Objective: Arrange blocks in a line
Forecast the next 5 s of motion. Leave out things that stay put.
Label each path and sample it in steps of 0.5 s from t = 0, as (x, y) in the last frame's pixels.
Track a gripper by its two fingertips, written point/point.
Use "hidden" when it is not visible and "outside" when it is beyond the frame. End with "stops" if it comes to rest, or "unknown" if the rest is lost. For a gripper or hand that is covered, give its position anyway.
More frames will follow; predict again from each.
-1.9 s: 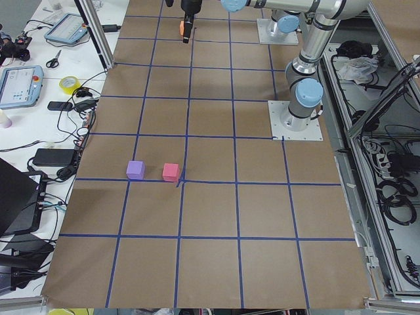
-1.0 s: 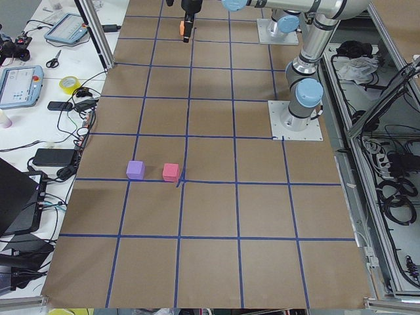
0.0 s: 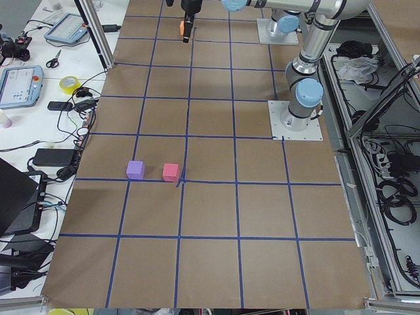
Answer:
orange block: (185, 28) (185, 28) (185, 28) (185, 28) (185, 28) (185, 28) (185, 28) (184, 29) (179, 32) (174, 35) (175, 59)
robot's right gripper: outside outside (197, 2)/outside (187, 15)/(190, 7) (185, 25)/(188, 17) (184, 32)/(187, 24) (185, 37)/(188, 29) (185, 35)/(187, 31) (179, 29)/(181, 25) (174, 44)/(175, 39) (175, 67)/(176, 61)

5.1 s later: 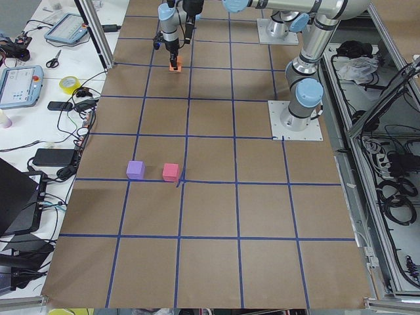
orange block: (175, 64) (176, 70) (176, 70) (176, 70) (176, 70) (176, 70) (176, 70) (176, 70) (176, 70) (175, 71) (172, 73)
robot's left gripper: (187, 44)/(189, 30) (187, 44)/(189, 30) (187, 44)/(189, 30) (184, 50)/(186, 36) (183, 65)/(186, 52) (180, 83)/(183, 71) (171, 74)/(172, 62) (169, 68)/(170, 56) (174, 73)/(175, 62) (176, 76)/(177, 66) (176, 76)/(177, 70)
robot's right gripper: (176, 70)/(177, 64) (176, 78)/(177, 71) (174, 72)/(176, 63) (177, 47)/(180, 37) (188, 18)/(189, 10) (200, 4)/outside outside outside outside outside outside

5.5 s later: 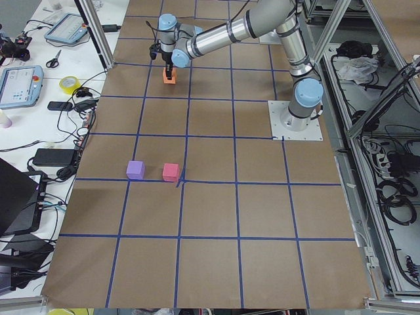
orange block: (169, 76) (160, 92) (151, 123) (143, 157) (148, 162) (152, 165) (153, 166) (154, 167) (154, 168) stops
robot's left gripper: (171, 79)/(172, 73) (158, 101)/(159, 94) (151, 140)/(155, 132) (143, 161)/(146, 152) (145, 170)/(147, 160) (150, 170)/(152, 160) (152, 171)/(154, 161) (155, 173)/(156, 163) (155, 174)/(156, 165) (154, 176)/(156, 167) (154, 178)/(156, 168)

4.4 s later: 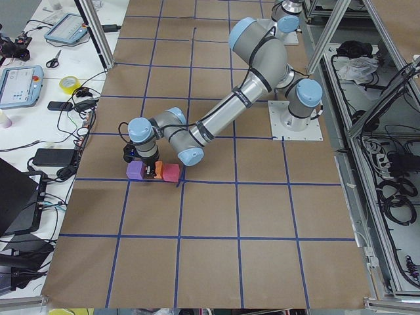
robot's left gripper: (154, 176)/(156, 166) (154, 178)/(156, 168) (154, 178)/(156, 168) (154, 177)/(156, 168) (156, 179)/(159, 165) (154, 175)/(158, 158) (161, 151)/(165, 133) (181, 122)/(184, 104) (188, 97)/(190, 79) (189, 63)/(189, 48) (195, 49)/(194, 36)

